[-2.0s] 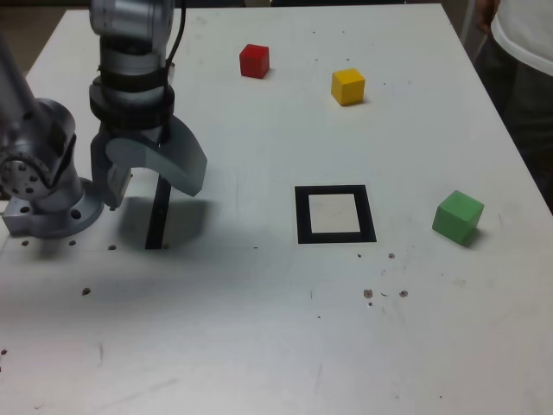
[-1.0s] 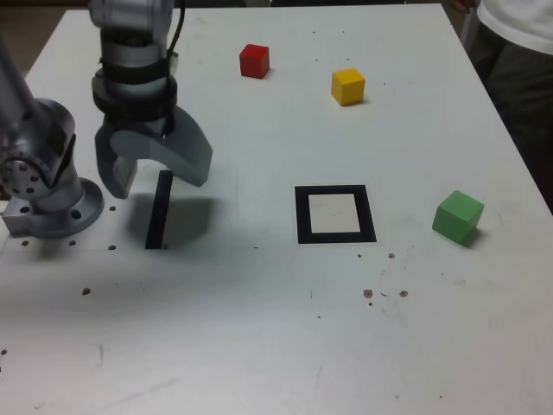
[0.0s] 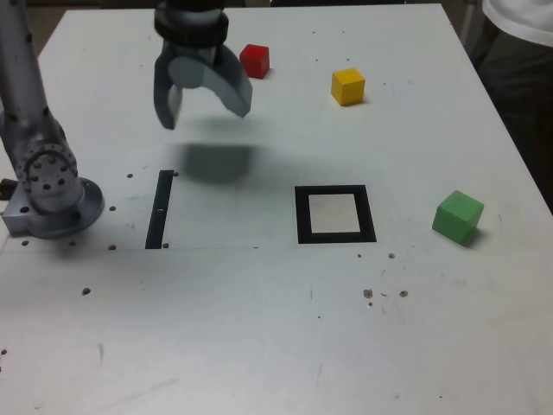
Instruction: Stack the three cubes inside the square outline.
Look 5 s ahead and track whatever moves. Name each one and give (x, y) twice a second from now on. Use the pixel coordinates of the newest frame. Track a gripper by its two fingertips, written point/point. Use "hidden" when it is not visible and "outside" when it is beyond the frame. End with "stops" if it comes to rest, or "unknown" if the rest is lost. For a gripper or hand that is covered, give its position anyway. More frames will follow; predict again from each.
red cube: (254, 61) (254, 61) (254, 61) (254, 61) (254, 61) (253, 62) (251, 63) (255, 69) (263, 91) (273, 118) (291, 144)
gripper: (244, 136)/(177, 124) (256, 98)/(194, 83) (265, 77)/(210, 58) (276, 72)/(226, 53) (270, 80)/(235, 67) (260, 79)/(240, 71) (261, 80)/(241, 72) (269, 88)/(247, 82) (276, 107)/(251, 101) (282, 136)/(256, 131) (310, 161)/(282, 156)

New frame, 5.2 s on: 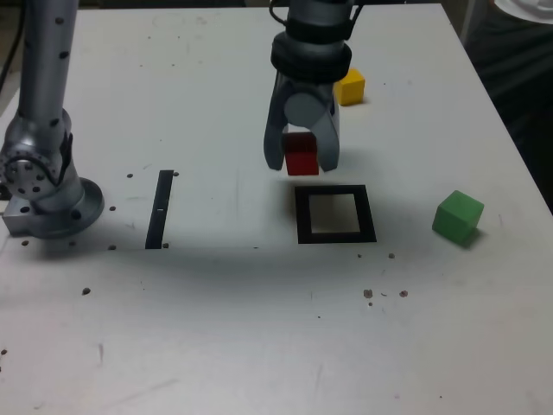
red cube: (301, 154) (308, 180) (326, 198) (332, 205) stops
gripper: (315, 173)/(287, 168) (322, 198)/(292, 193) (339, 217)/(309, 211) (381, 225)/(309, 209) (368, 176)/(299, 164) (383, 128)/(320, 124) (374, 98)/(318, 98) (368, 100)/(325, 100) (346, 98)/(328, 98) (347, 101)/(329, 100) (343, 104)/(324, 102)

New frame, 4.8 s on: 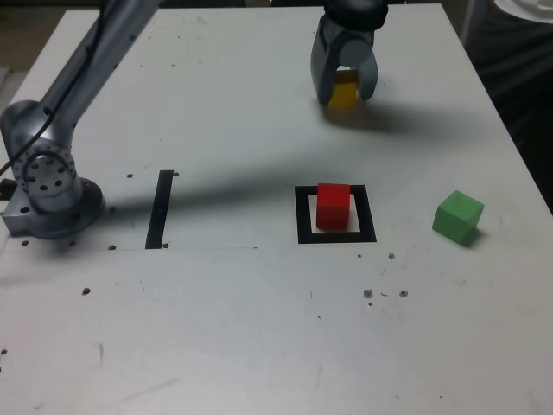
yellow cube: (343, 89) (329, 99) (319, 122) (322, 151) (326, 176) (331, 182) (334, 184) stops
gripper: (347, 102)/(328, 101) (334, 115)/(313, 112) (324, 144)/(299, 141) (331, 180)/(305, 175) (339, 194)/(312, 190) (368, 204)/(316, 196) (385, 206)/(309, 193) (388, 161)/(310, 153) (439, 139)/(357, 132) (483, 179)/(404, 154) (496, 212)/(422, 179)

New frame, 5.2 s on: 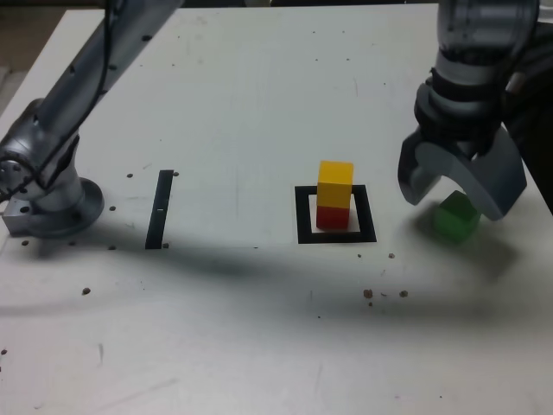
green cube: (458, 217) (458, 217) (454, 218) (444, 201) (410, 157) (374, 137) (346, 139) (335, 146) (336, 155) (338, 158) (341, 159)
gripper: (497, 231)/(425, 195) (475, 247)/(435, 226) (464, 240)/(439, 228) (458, 238)/(434, 225) (427, 174)/(400, 165) (377, 146)/(349, 143) (348, 155)/(320, 153) (351, 163)/(322, 161) (346, 173)/(318, 171) (398, 177)/(319, 169) (387, 159)/(303, 154)

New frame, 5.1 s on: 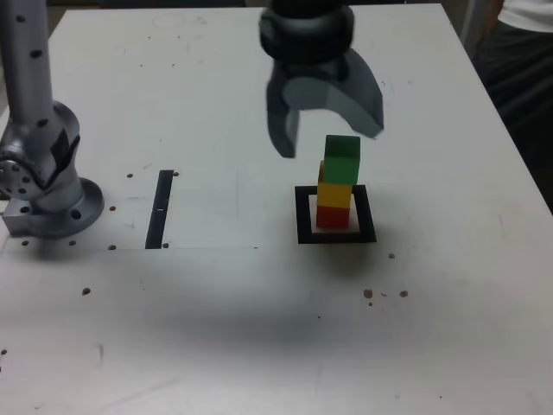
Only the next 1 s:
gripper: (379, 150)/(296, 147) (286, 135)/(205, 133) (211, 180)/(133, 173)

